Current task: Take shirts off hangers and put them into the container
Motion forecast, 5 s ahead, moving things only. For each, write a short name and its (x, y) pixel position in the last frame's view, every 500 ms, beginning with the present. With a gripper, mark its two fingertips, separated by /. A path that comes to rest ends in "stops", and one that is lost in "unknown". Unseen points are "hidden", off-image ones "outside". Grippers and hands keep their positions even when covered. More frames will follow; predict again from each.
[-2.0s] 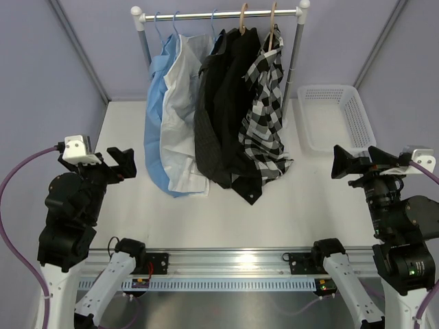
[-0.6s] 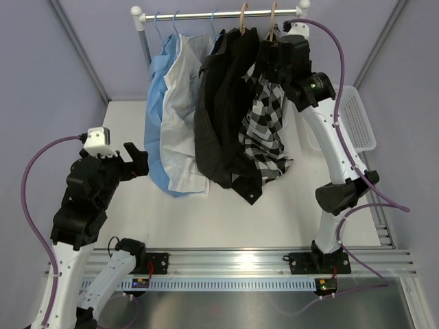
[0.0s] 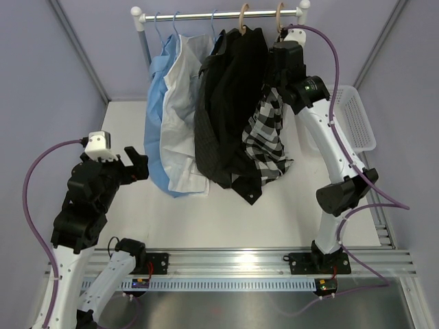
black and white checkered shirt: (268, 117) (269, 115) (269, 114) (269, 112) (277, 111) (289, 118) (290, 137) (267, 157) (219, 178) (222, 196) (222, 196)
beige hanger: (276, 53) (278, 54) (278, 54) (278, 53) (285, 56) (296, 73) (301, 106) (278, 131) (223, 147) (210, 162) (205, 158)
black shirt: (238, 111) (238, 111) (238, 111) (237, 111) (239, 111) (242, 111) (242, 111) (241, 105) (241, 102) stops
robot's left gripper: (119, 160)/(146, 156) (120, 161)/(148, 157) (120, 161)/(148, 158) (121, 161)/(148, 158) (121, 162)/(148, 158) (123, 156)/(150, 154) (143, 135)/(168, 135) (136, 114)/(162, 114) (131, 122)/(158, 124) (136, 129)/(161, 134) (182, 137)/(206, 146)
robot's right gripper: (269, 73)/(281, 74) (274, 69)/(287, 70) (269, 73)/(291, 76) (272, 76)/(281, 76) (285, 72)/(288, 72) (297, 119)/(299, 118) (337, 151)/(340, 150) (311, 168)/(312, 165) (250, 170)/(251, 168) (249, 177)/(250, 174) (232, 163)/(233, 161)

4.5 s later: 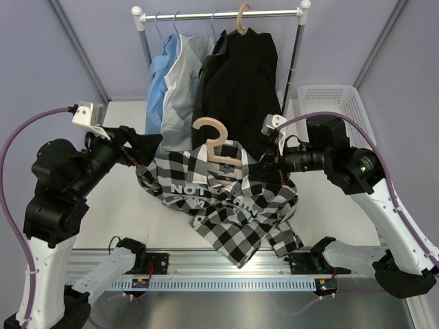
black and white checkered shirt: (223, 197) (222, 196) (220, 195) (219, 195) (220, 194) (221, 193) (221, 194) (221, 194) (221, 194) (218, 192) (213, 189)
beige hanger: (209, 162) (204, 158) (200, 153) (197, 151) (197, 149) (195, 148) (195, 151) (196, 150) (196, 147) (195, 144) (194, 139)
robot's left gripper: (136, 129)/(161, 134) (183, 137)/(206, 146) (186, 126)/(212, 132) (190, 125)/(214, 129) (198, 123)/(206, 126) (198, 127)/(200, 128) (201, 129)/(204, 130) (201, 125)/(211, 129) (205, 124)/(208, 125) (197, 120)/(200, 121) (202, 118)/(205, 119)
robot's right gripper: (249, 177)/(250, 174) (232, 163)/(233, 161) (229, 163)/(230, 161) (229, 162)/(230, 160) (229, 162)/(230, 160) (230, 161)/(231, 159) (232, 158)/(232, 158) (231, 159)/(232, 158) (232, 158)/(232, 156) (244, 152)/(259, 134) (229, 144)/(250, 136)

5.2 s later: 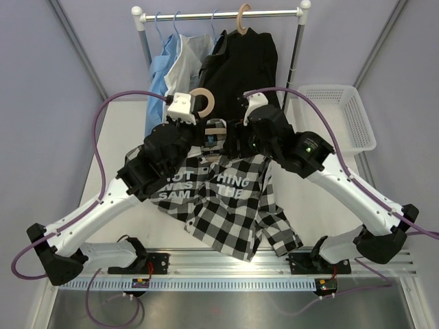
black and white checkered shirt: (213, 189) (217, 191) (217, 194) (217, 198) (216, 200) (216, 199) (214, 199) (214, 200) (217, 202) stops
beige hanger: (193, 139) (187, 147) (183, 155) (181, 156) (184, 154) (190, 149) (192, 148) (198, 151) (213, 155) (214, 157) (220, 160)
robot's left gripper: (201, 117)/(205, 118) (188, 123)/(191, 124) (183, 135)/(186, 136) (178, 138)/(182, 139) (180, 135)/(184, 136) (192, 127)/(195, 128) (179, 121)/(182, 122) (209, 134)/(212, 136) (221, 134)/(224, 136) (221, 135)/(224, 138) (200, 131)/(215, 144)
robot's right gripper: (225, 146)/(244, 140) (249, 139)/(249, 139) (261, 137)/(261, 137) (260, 151)/(260, 151) (267, 156)/(267, 156) (255, 174)/(257, 173) (275, 173)/(295, 165) (264, 155)/(279, 137) (242, 163)/(247, 150) (247, 165)/(248, 162) (253, 170)/(253, 170)

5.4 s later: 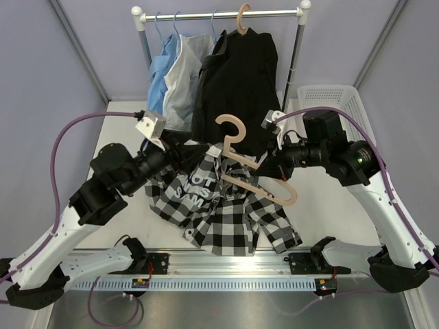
beige hanger: (224, 163) (229, 157) (230, 156) (240, 165) (264, 160) (293, 127) (282, 79) (284, 59) (283, 54) (282, 57) (283, 60)
robot's left gripper: (194, 135)/(209, 145) (209, 142)/(224, 150) (224, 150)/(225, 150) (202, 145)/(203, 145) (170, 145)/(170, 145) (177, 160)/(177, 160) (181, 171)/(182, 171) (180, 174)/(180, 174) (179, 177)/(179, 177) (183, 179)/(183, 179) (184, 178)/(184, 178)
robot's right gripper: (257, 171)/(257, 171) (259, 165)/(259, 165) (259, 165)/(259, 165) (268, 174)/(268, 174) (288, 186)/(288, 186) (315, 150)/(315, 150) (290, 90)/(290, 90) (288, 72)/(288, 72) (285, 67)/(285, 67) (285, 74)/(285, 74) (283, 74)/(298, 74)

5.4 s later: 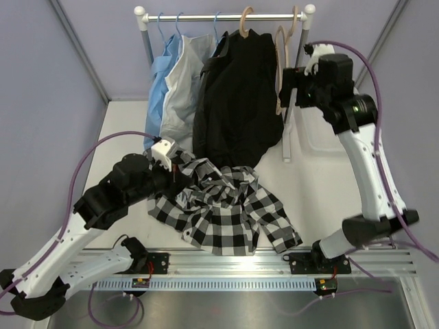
black and white checkered shirt: (219, 205) (219, 206) (219, 206) (220, 208) (222, 212) (250, 198) (297, 131) (353, 87) (355, 72) (350, 80) (342, 98)
black shirt: (244, 103) (244, 103) (244, 103) (244, 103) (244, 104) (245, 105) (245, 109) (248, 113) stops
robot's left gripper: (192, 180)/(192, 180) (218, 183)/(234, 196) (173, 153)/(199, 159) (146, 158)/(173, 160) (143, 158)/(171, 160) (142, 158)/(170, 160) (142, 157)/(170, 160) (139, 158)/(167, 160) (143, 162)/(170, 164) (145, 163)/(171, 166) (146, 164)/(173, 167)
robot's right gripper: (281, 95)/(308, 92) (276, 149)/(299, 137) (216, 190)/(234, 176) (203, 213)/(222, 202) (214, 209)/(215, 209) (265, 178)/(266, 178) (314, 119)/(316, 120) (376, 73)/(378, 74) (381, 37)/(382, 38) (377, 48)/(378, 49) (362, 90)/(363, 91)

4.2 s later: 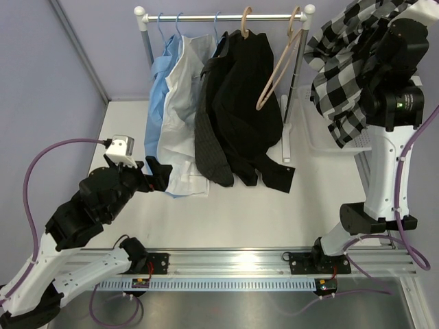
black and white checkered shirt: (355, 67) (347, 86) (340, 104) (335, 116) (335, 118) stops
black shirt: (248, 113) (248, 113) (248, 113) (248, 113) (248, 113) (248, 113) (248, 113) (248, 113) (250, 114) (255, 114) (259, 112)
beige hanger: (243, 56) (243, 56) (243, 56) (243, 56) (243, 56) (243, 56) (243, 56) (243, 56) (245, 56) (251, 57) (258, 55)
robot's left gripper: (144, 163)/(171, 166) (145, 164)/(172, 167) (146, 164)/(173, 167) (149, 164)/(176, 167) (150, 164)/(177, 166) (152, 160)/(179, 163) (152, 161)/(179, 162) (149, 167)/(175, 168) (149, 168)/(175, 169) (151, 169)/(177, 170) (152, 169)/(179, 170)
robot's right gripper: (382, 34)/(383, 34) (369, 70)/(371, 71) (358, 95)/(359, 96) (330, 118)/(331, 119) (325, 116)/(338, 125) (336, 72)/(364, 81) (246, 80)/(273, 81) (222, 71)/(249, 73) (229, 79)/(252, 80) (255, 81)/(272, 82) (266, 82)/(269, 82)

